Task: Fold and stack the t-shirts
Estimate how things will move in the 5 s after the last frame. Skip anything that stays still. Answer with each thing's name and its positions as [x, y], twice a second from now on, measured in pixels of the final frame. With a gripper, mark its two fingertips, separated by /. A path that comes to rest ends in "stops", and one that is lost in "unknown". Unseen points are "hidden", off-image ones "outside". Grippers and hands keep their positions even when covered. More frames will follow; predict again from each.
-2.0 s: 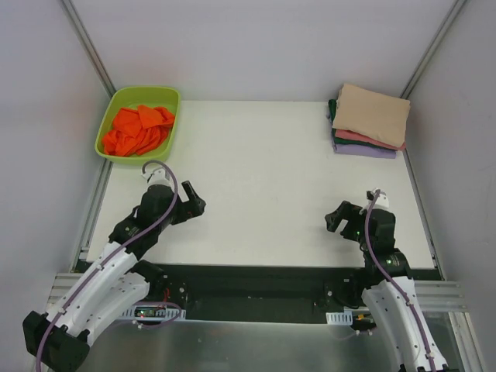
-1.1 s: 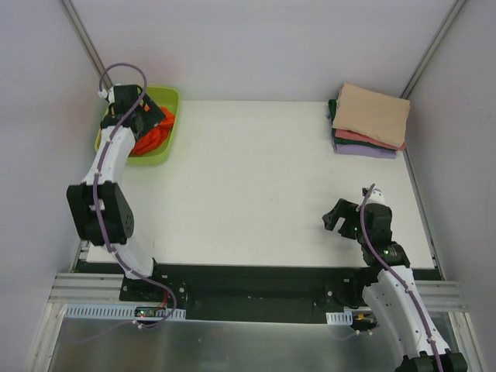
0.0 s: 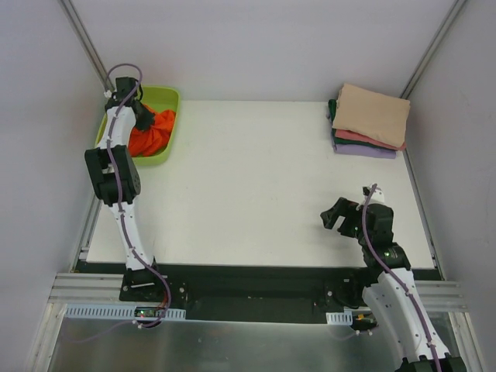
orange t-shirt: [143, 132] [214, 156] [267, 206] [267, 207] [267, 207] [267, 206] [266, 205] [264, 204] [260, 201] [256, 198] [267, 196]
robot's left gripper: [153, 125]/[153, 124] [189, 80]/[190, 80] [215, 185]/[238, 181] [198, 203]/[222, 197] [209, 188]/[226, 178] [223, 184]/[224, 183] [223, 184]/[223, 183] [212, 183]/[212, 183] [193, 168]/[194, 167] [155, 162]/[156, 162] [121, 165]/[122, 165]
robot's right gripper: [322, 214]/[344, 219] [320, 211]/[340, 214] [320, 212]/[341, 217] [303, 218]/[323, 219] [259, 193]/[280, 187] [255, 200]/[270, 194] [260, 201]/[265, 199] [289, 190]/[289, 190] [322, 184]/[322, 184] [339, 182]/[339, 182] [403, 165]/[403, 165]

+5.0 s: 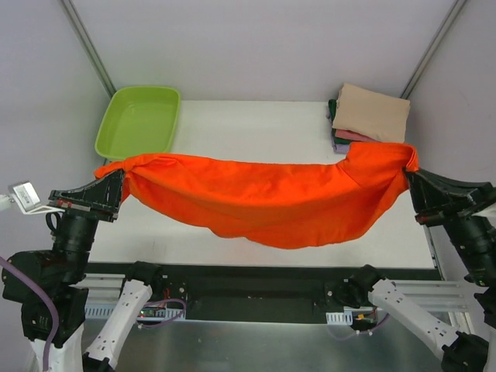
orange t-shirt: [267, 196] [271, 180] [265, 194] [264, 192] [265, 186] [267, 182] stops
robot's left gripper: [121, 165]/[121, 165] [163, 133]/[171, 128] [173, 176]/[197, 163] [167, 199]/[191, 187] [160, 211]/[181, 197] [169, 209]/[183, 198] [179, 204]/[186, 198] [185, 202]/[186, 201] [184, 205]/[185, 204] stops
robot's right gripper: [405, 162]/[405, 162] [373, 96]/[373, 96] [325, 145]/[352, 142] [289, 215]/[312, 215] [294, 191]/[316, 198] [307, 174]/[329, 180] [313, 200]/[337, 205] [319, 227]/[344, 233] [307, 256]/[329, 256] [311, 260]/[325, 259] [315, 257]/[316, 257]

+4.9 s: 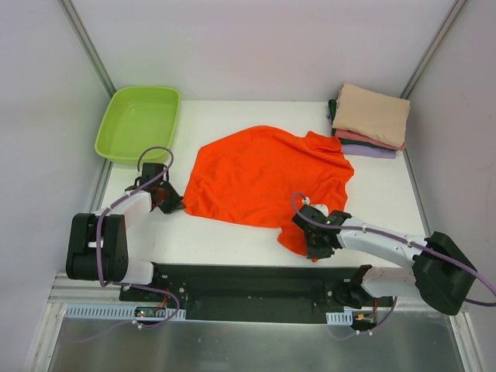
orange t-shirt: [270, 183] [269, 180] [262, 166] [253, 176] [250, 212] [254, 208] [258, 193] [259, 189] [259, 196] stops
robot's left gripper: [184, 206]/[184, 205] [184, 195]/[185, 194] [162, 131]/[163, 130] [123, 113]/[123, 113] [101, 124]/[102, 124] [154, 145]/[155, 144] [175, 143]/[175, 142] [181, 140]/[182, 139] [179, 162]/[180, 161] [179, 170]/[180, 169] [168, 177]/[187, 163]
robot's right gripper: [312, 257]/[316, 257] [317, 231]/[317, 231] [357, 160]/[357, 160] [391, 145]/[391, 145] [396, 140]/[396, 140] [332, 116]/[332, 116] [316, 120]/[316, 120] [308, 127]/[308, 127] [313, 146]/[313, 146] [314, 166]/[315, 166] [306, 177]/[329, 178]

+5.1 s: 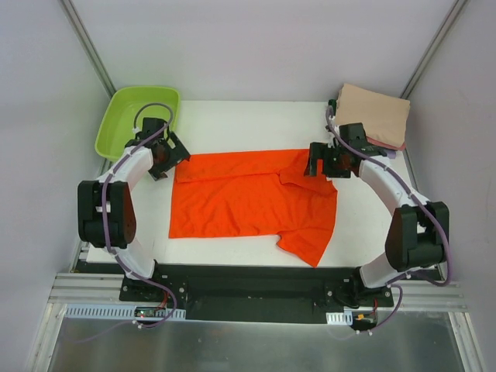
robot's left gripper: [167, 174]/[188, 159] [188, 169]/[207, 155] [186, 174]/[205, 160] [188, 162]/[208, 149] [162, 230]/[183, 212] [160, 251]/[175, 234] [167, 240]/[173, 233] [172, 234]/[172, 233] [172, 232]/[173, 232] stops
robot's right gripper: [306, 174]/[328, 175] [291, 166]/[310, 168] [300, 184]/[321, 187] [305, 175]/[328, 177] [302, 216]/[326, 215] [302, 220]/[326, 223] [303, 216]/[326, 219] [302, 226]/[327, 226] [300, 265]/[321, 258] [306, 269]/[322, 264] [315, 259]/[315, 259]

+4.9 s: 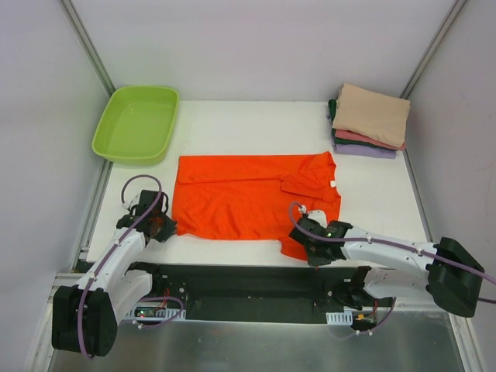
orange t-shirt: [259, 201] [259, 196] [259, 190] [258, 185] [257, 182] [257, 182] [257, 182] [252, 183] [246, 185] [242, 195] [241, 198]
robot's left gripper: [174, 231]/[174, 230] [175, 222]/[176, 221] [176, 203]/[177, 203] [175, 192]/[175, 191] [176, 189]/[176, 189] [169, 193]/[182, 180] [167, 190]/[186, 171] [200, 176]/[223, 165] [201, 219]/[224, 206] [227, 239]/[252, 228] [207, 228]/[232, 216]
robot's right gripper: [315, 263]/[317, 262] [316, 244]/[316, 244] [317, 211]/[317, 211] [317, 185]/[317, 185] [313, 172]/[313, 172] [309, 168]/[313, 168] [301, 177]/[326, 178] [295, 191]/[317, 196] [284, 163]/[305, 165] [263, 143]/[282, 147] [266, 157]/[288, 156]

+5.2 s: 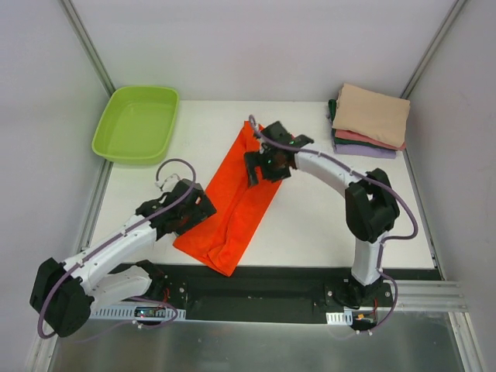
orange t-shirt: [241, 198] [242, 195] [255, 183] [263, 177] [263, 178] [263, 178] [263, 178] [263, 185] [264, 195] [266, 178] [264, 173]
robot's left gripper: [190, 225]/[214, 211] [176, 233]/[199, 218] [190, 235]/[214, 225] [215, 236]/[234, 229] [227, 237]/[231, 236] [230, 239]/[230, 238] [230, 239]/[230, 238] [228, 247]/[228, 247] [226, 250]/[226, 250] [237, 205]/[238, 205] [237, 176]/[237, 176]
robot's right gripper: [250, 185]/[272, 180] [244, 204]/[264, 199] [265, 176]/[285, 175] [276, 194]/[296, 187] [276, 240]/[296, 232] [280, 245]/[298, 237] [283, 250]/[294, 244] [285, 257]/[285, 257] [286, 268]/[286, 268] [289, 217]/[289, 217] [294, 191]/[294, 191]

